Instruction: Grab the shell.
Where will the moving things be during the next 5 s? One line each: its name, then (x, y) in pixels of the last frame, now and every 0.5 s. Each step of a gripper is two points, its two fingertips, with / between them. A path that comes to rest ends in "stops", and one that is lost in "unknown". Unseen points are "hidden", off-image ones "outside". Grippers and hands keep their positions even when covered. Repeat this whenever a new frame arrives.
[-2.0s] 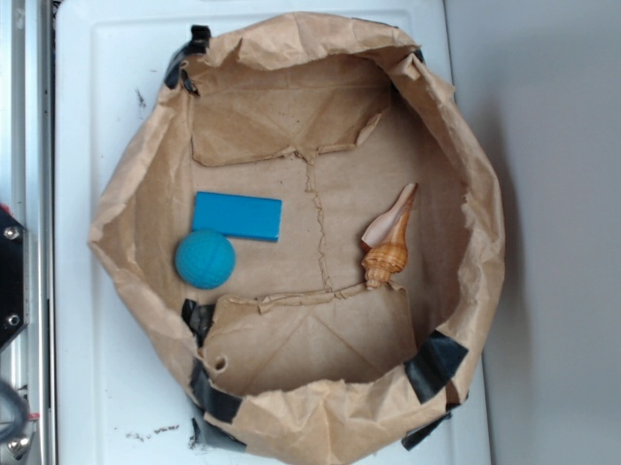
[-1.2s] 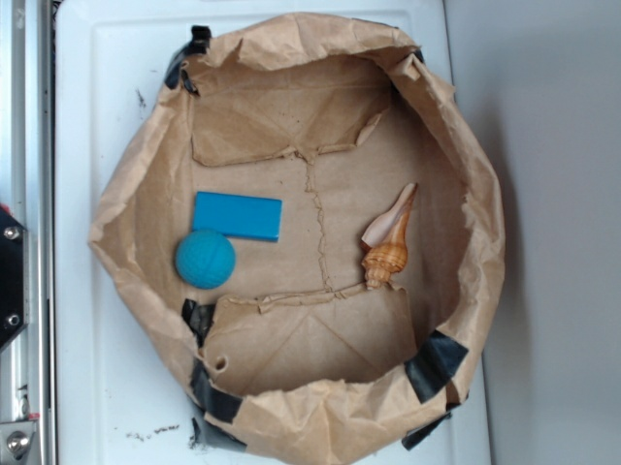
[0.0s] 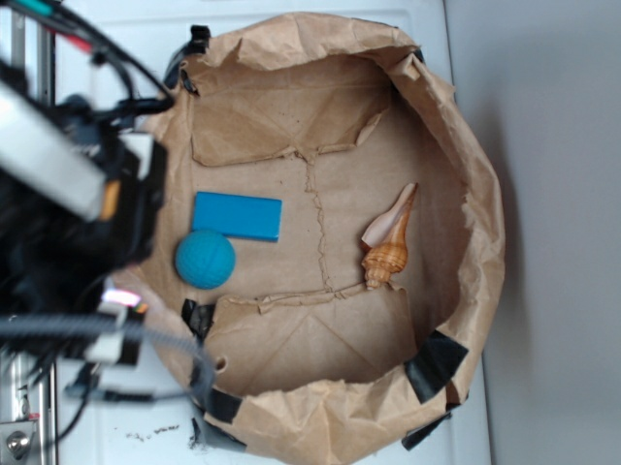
robot gripper: (144, 203)/(124, 298) (291, 189)/(276, 274) (342, 184)/(349, 262) (345, 186)/(354, 265) (361, 179)/(376, 252) (408, 201)/(423, 270) (412, 215)/(437, 278) (401, 206)/(422, 272) (391, 197)/(408, 266) (399, 199)/(416, 266) (415, 205)/(439, 268)

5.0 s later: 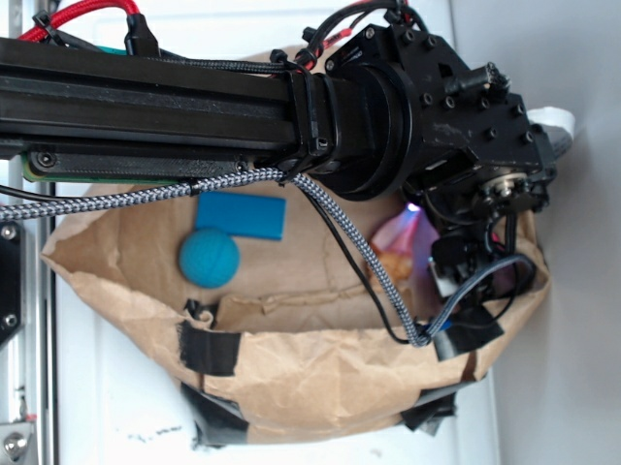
orange spiral seashell: (400, 243) (392, 252) (389, 241) (389, 241) (389, 241) (388, 240) (387, 239) (386, 248) stops
robot gripper: (415, 205)/(439, 268) (404, 217)/(422, 259) (369, 199)/(383, 254) (343, 203)/(366, 270) (312, 223)/(351, 289) (336, 219)/(372, 279) (359, 215)/(392, 268) (388, 225)/(408, 261) (395, 222)/(415, 259) (397, 216)/(419, 259) (399, 210)/(423, 259)

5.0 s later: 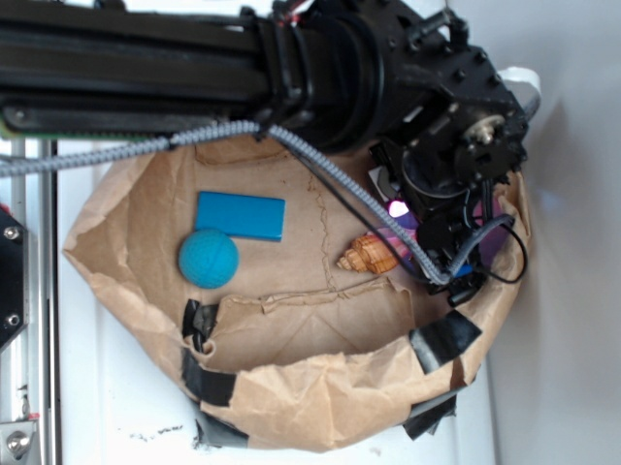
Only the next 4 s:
orange spiral seashell: (385, 249) (386, 249) (386, 249) (387, 249) (388, 249) (386, 250) (384, 251) (376, 242) (391, 199)
robot gripper: (399, 210)/(423, 259) (398, 205)/(422, 256) (397, 201)/(421, 254) (397, 197)/(420, 252) (401, 200)/(422, 255) (402, 216)/(417, 253) (404, 232)/(412, 252) (402, 219)/(413, 241) (416, 170)/(430, 197)

